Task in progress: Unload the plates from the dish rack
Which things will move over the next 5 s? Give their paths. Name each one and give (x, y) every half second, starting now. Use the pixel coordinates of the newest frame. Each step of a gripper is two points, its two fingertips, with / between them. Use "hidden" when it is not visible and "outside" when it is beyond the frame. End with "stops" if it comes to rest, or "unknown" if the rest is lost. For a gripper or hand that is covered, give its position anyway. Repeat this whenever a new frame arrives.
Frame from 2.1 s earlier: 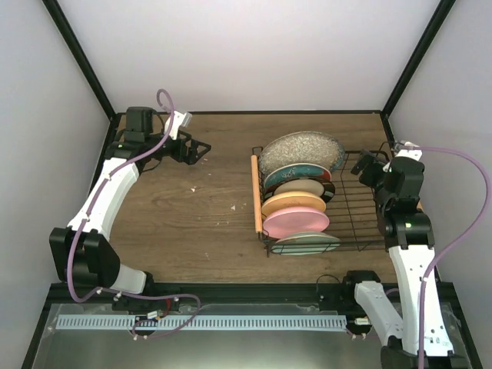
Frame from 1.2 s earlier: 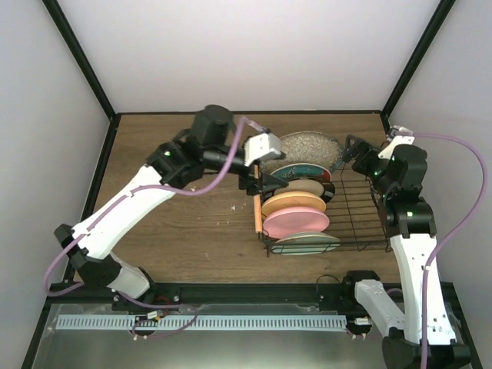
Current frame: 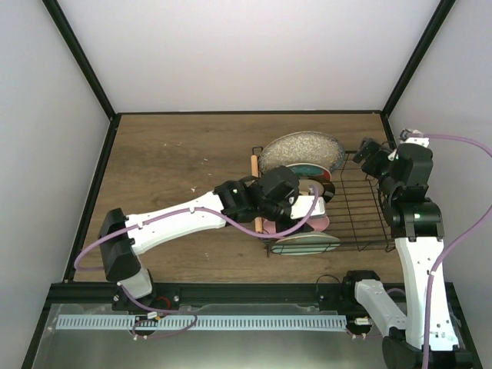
mint green flower plate: (305, 244) (305, 244) (305, 244) (305, 242) (306, 239) (311, 231) (302, 202) (272, 149) (192, 107) (202, 140) (206, 151)
robot's left gripper: (310, 214)/(312, 231) (310, 221)/(312, 236) (313, 228)/(314, 241) (314, 226)/(315, 231) (314, 222)/(314, 226) (319, 211)/(319, 214) (306, 185)/(306, 187) (261, 116)/(262, 118) (161, 96)/(163, 95) (181, 133)/(182, 133) (186, 146)/(187, 145)
robot's right gripper: (365, 139)/(394, 155) (368, 146)/(397, 163) (365, 153)/(394, 170) (368, 155)/(397, 172) (373, 156)/(401, 175) (377, 157)/(405, 177) (378, 156)/(405, 176) (374, 151)/(401, 170) (368, 145)/(397, 163) (372, 132)/(401, 151) (372, 134)/(400, 154)

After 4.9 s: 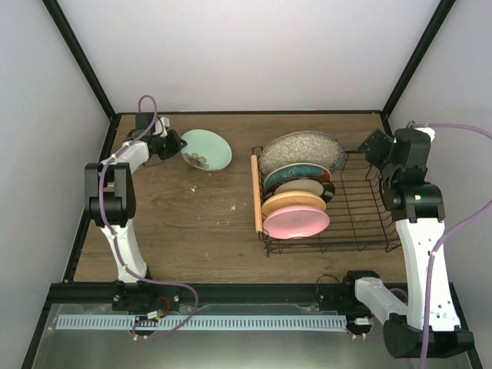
mint green flower plate: (205, 150) (207, 157) (209, 159) stops
pink plate: (296, 222) (296, 222) (296, 222) (296, 222) (296, 222) (296, 222) (296, 222) (296, 222) (292, 202) (286, 175) (233, 127)
robot's left gripper: (185, 144)/(186, 143) (186, 152)/(191, 147) (186, 157)/(200, 145) (154, 116)/(173, 106) (263, 128)/(271, 156) (290, 188)/(288, 208) (299, 204)/(297, 220) (301, 209)/(300, 220) (305, 198)/(305, 202) (302, 172)/(303, 175) (155, 81)/(157, 81)
robot's right gripper: (372, 133)/(400, 153) (373, 133)/(400, 154) (372, 133)/(399, 154) (373, 137)/(400, 158) (369, 137)/(396, 157) (370, 137)/(397, 157) (369, 142)/(398, 160) (371, 146)/(400, 164) (372, 152)/(401, 171) stops

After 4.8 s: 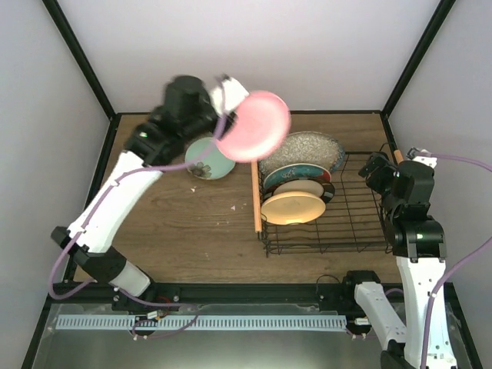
pink plate: (252, 127) (205, 127) (176, 132) (199, 147) (206, 153) (209, 155) stops
robot's left gripper: (236, 102)/(237, 103) (119, 121)/(121, 120) (160, 133)/(162, 132) (179, 147)/(180, 146) (187, 150)/(190, 148) (179, 156)/(198, 146) (187, 87)/(207, 89) (283, 162)/(285, 178) (294, 189)/(293, 203) (296, 189)/(296, 202) (298, 186)/(298, 190)

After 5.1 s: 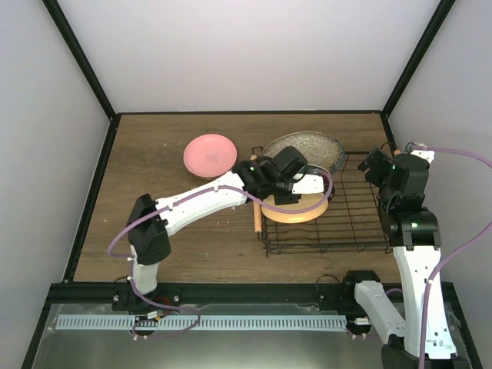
yellow-orange plate: (294, 205) (273, 152) (235, 92) (210, 121) (203, 142) (208, 149) (210, 154) stops
robot's left gripper: (298, 186)/(298, 190) (308, 168)/(308, 172) (207, 76)/(211, 79) (175, 131)/(177, 130) (184, 141)/(186, 139) (188, 147)/(192, 144) (184, 154)/(201, 145) (176, 147)/(196, 139) (261, 102)/(276, 120) (292, 158)/(295, 177) (298, 173)/(299, 190)

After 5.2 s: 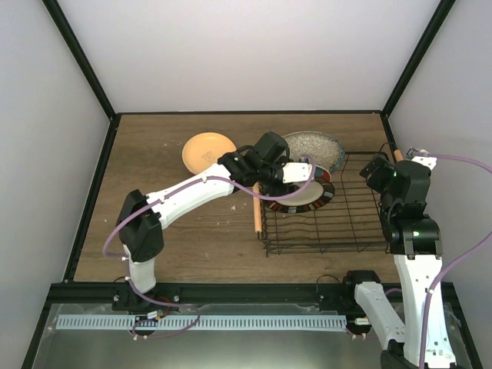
cream plate with dark striped rim: (298, 194) (298, 194) (297, 182) (294, 157) (213, 83) (203, 130) (205, 150) (207, 154) stops
robot's left gripper: (298, 176)/(300, 190) (300, 178)/(300, 179) (304, 166)/(305, 168) (295, 144)/(296, 145) (183, 74)/(184, 74) (176, 131)/(177, 130) (182, 141)/(182, 141) (183, 147)/(188, 143) (180, 149)/(193, 139) (179, 146)/(196, 138) (168, 139)/(190, 134)

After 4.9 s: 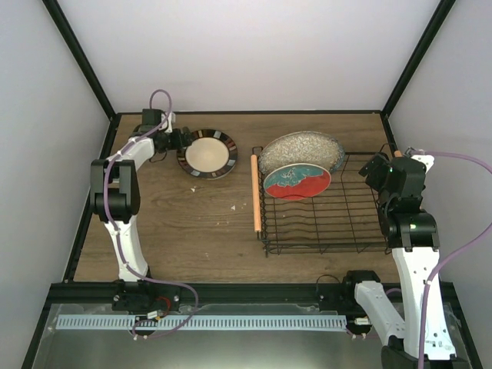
red and teal plate: (298, 181) (298, 181) (298, 181) (298, 181) (297, 177) (296, 150) (295, 123) (208, 110) (168, 123) (198, 141) (210, 147)
robot's left gripper: (172, 143)/(193, 137) (167, 104)/(189, 103) (286, 128)/(295, 155) (293, 153)/(296, 175) (295, 163)/(296, 169) (297, 166)/(297, 168) (294, 129)/(295, 131) (125, 46)/(127, 46) (149, 131)/(149, 130) (180, 140)/(181, 139) (192, 144)/(193, 143)
robot's right gripper: (375, 156)/(404, 176) (375, 156)/(403, 176) (375, 156)/(403, 176) (376, 156)/(405, 176) (378, 158)/(407, 178) (379, 158)/(407, 178) (378, 159)/(407, 179) (370, 157)/(398, 175) (367, 153)/(394, 171) (369, 153)/(396, 172) (371, 155)/(399, 174)

